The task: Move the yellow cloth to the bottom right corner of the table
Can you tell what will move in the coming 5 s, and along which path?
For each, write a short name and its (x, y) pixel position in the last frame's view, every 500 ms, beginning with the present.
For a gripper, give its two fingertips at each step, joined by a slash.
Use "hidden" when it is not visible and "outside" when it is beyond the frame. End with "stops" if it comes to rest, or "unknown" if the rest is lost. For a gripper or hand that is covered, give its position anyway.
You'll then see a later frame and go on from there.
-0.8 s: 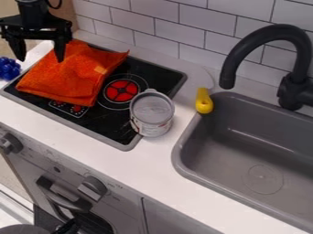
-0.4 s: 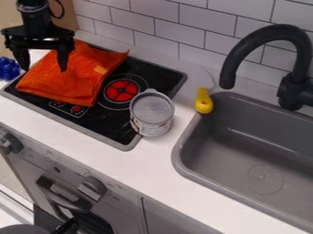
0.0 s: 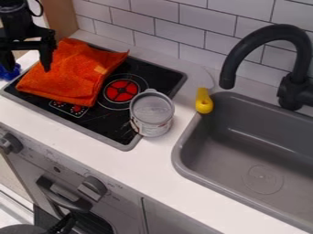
orange cloth: (71, 72) (71, 72) (71, 72) (73, 71) (75, 71) (77, 71) (90, 69) (112, 66) (124, 64) (127, 65) (128, 65)
black robot gripper: (10, 71)/(47, 71) (28, 72)/(52, 72) (46, 72)/(56, 72) (59, 73)/(64, 73) (65, 75)/(70, 75) (67, 76)/(72, 75) (81, 73)/(86, 73) (102, 69)/(107, 69) (114, 68)/(120, 67) (117, 69)/(123, 67) (117, 68)/(122, 67)

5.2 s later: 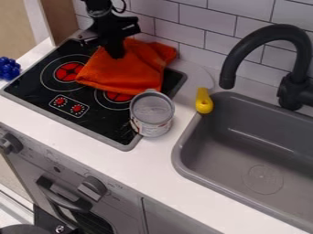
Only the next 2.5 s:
black robot gripper: (115, 59)/(121, 58) (102, 49)/(108, 48) (94, 53)/(100, 51) (58, 65)/(64, 64) (41, 69)/(48, 68) (32, 70)/(40, 70)

